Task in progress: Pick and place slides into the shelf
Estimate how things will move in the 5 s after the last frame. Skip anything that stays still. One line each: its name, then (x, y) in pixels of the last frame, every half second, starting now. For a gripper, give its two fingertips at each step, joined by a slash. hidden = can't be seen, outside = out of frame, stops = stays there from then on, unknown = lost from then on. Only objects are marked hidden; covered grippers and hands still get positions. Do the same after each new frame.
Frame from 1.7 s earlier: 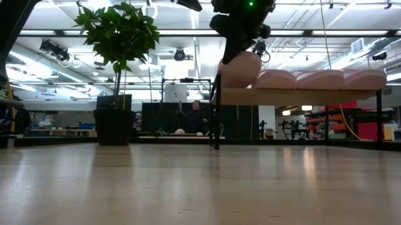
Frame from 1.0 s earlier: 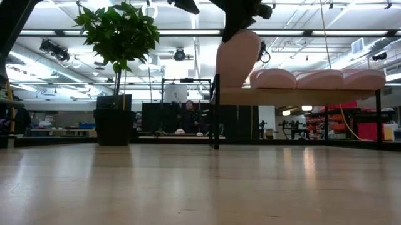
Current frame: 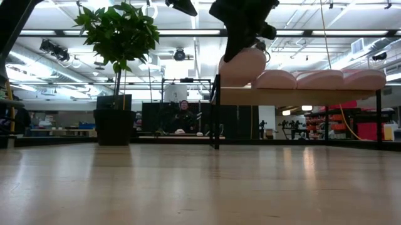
pink slide sandal: (241, 68) (243, 68) (244, 67) (243, 70) (241, 72) (238, 74) stops
pink slide sandal: (362, 80) (362, 80) (363, 80) (361, 80) (359, 80) (356, 80) stops
robot's right gripper: (228, 62)/(229, 62) (230, 66)/(231, 66) (233, 66)/(234, 66) (228, 63)/(229, 63) (224, 67)/(228, 69) (222, 69)/(228, 73) (220, 67)/(225, 71) (221, 56)/(226, 62) (235, 37)/(237, 41) (272, 42)/(271, 45) (275, 76)/(273, 76)

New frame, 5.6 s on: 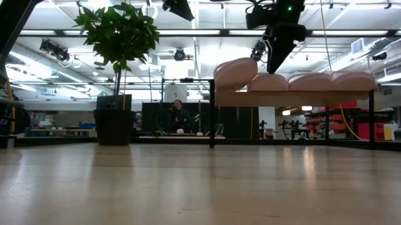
robot's right gripper: (271, 74)/(269, 72) (268, 75)/(267, 73) (269, 75)/(267, 73) (272, 83)/(270, 82) (276, 86)/(276, 86) (274, 70)/(273, 70) (276, 68)/(276, 68) (277, 60)/(274, 59) (279, 71)/(276, 66) (276, 81)/(274, 74) (277, 84)/(276, 81)

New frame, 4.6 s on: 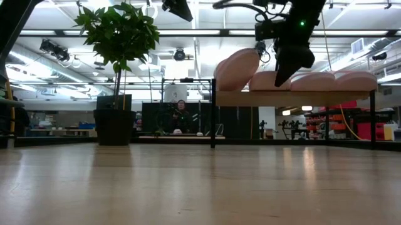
pink slide sandal: (236, 70) (237, 70) (238, 68) (240, 65) (240, 64) (241, 63) (241, 64) (241, 64) (240, 65) (238, 66) (236, 67)
pink slide sandal: (270, 81) (270, 80) (272, 78) (275, 75) (276, 74) (276, 74) (276, 75) (276, 76) (275, 77) (273, 78) (271, 79)
pink slide sandal: (312, 81) (312, 81) (315, 81) (319, 79) (321, 79) (321, 79) (321, 80) (321, 80) (320, 80) (318, 80) (316, 81)
robot's right gripper: (276, 85)/(275, 78) (277, 81)/(276, 80) (281, 77)/(281, 76) (286, 70)/(285, 69) (289, 69)/(288, 69) (289, 70)/(287, 70) (292, 71)/(286, 70) (293, 70)/(286, 70) (289, 50)/(283, 52) (257, 34)/(253, 36) (243, 55)/(240, 53)

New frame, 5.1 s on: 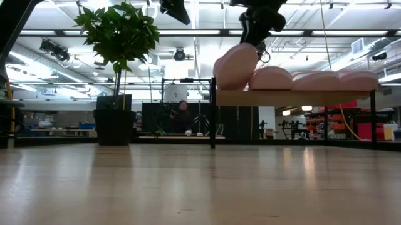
pink slide sandal: (236, 67) (234, 63) (233, 59) (232, 57) (234, 58) (231, 67) (227, 76) (229, 80) (232, 80) stops
robot's right gripper: (241, 55)/(239, 53) (241, 54)/(240, 54) (238, 39)/(238, 39) (236, 38)/(236, 38) (238, 37)/(238, 37) (236, 43)/(236, 43) (234, 58)/(234, 58) (238, 71)/(238, 71) (244, 76)/(244, 76) (248, 77)/(248, 77) (247, 78)/(247, 77)

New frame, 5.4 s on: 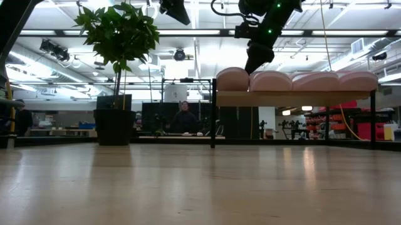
robot's left gripper: (187, 25)/(189, 24) (187, 25)/(189, 24) (187, 25)/(189, 24) (187, 25)/(189, 24) (187, 25)/(189, 24) (187, 25)/(188, 24) (187, 25)/(188, 24) (186, 26)/(187, 25) (184, 28)/(185, 27) stops
robot's right gripper: (246, 78)/(246, 77) (250, 64)/(249, 63) (222, 58)/(222, 57) (217, 72)/(217, 72) (222, 82)/(222, 82) (228, 88)/(228, 88) (234, 91)/(234, 91) (232, 77)/(232, 77) (217, 59)/(217, 59) (211, 73)/(212, 73) (217, 80)/(217, 80)

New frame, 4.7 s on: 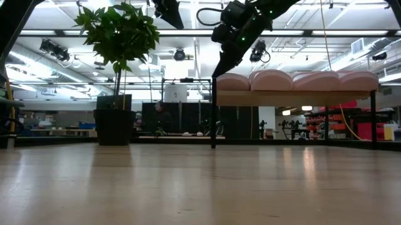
pink slide sandal: (233, 83) (235, 83) (237, 83) stops
pink slide sandal: (315, 81) (317, 81) (321, 81) stops
pink slide sandal: (357, 81) (358, 81) (362, 81) (366, 80) stops
robot's left gripper: (181, 30)/(183, 29) (181, 30)/(183, 29) (181, 30)/(183, 29) (181, 30)/(183, 29) (181, 30)/(183, 29) (178, 32)/(180, 31) (177, 33)/(179, 32) stops
robot's right gripper: (211, 76)/(212, 76) (219, 81)/(219, 81) (224, 84)/(224, 84) (226, 86)/(226, 86) (223, 70)/(224, 70) (231, 73)/(231, 71) (238, 84)/(238, 82) (229, 80)/(229, 80) (228, 79)/(228, 78) (228, 72)/(228, 68) (250, 61)/(255, 64)

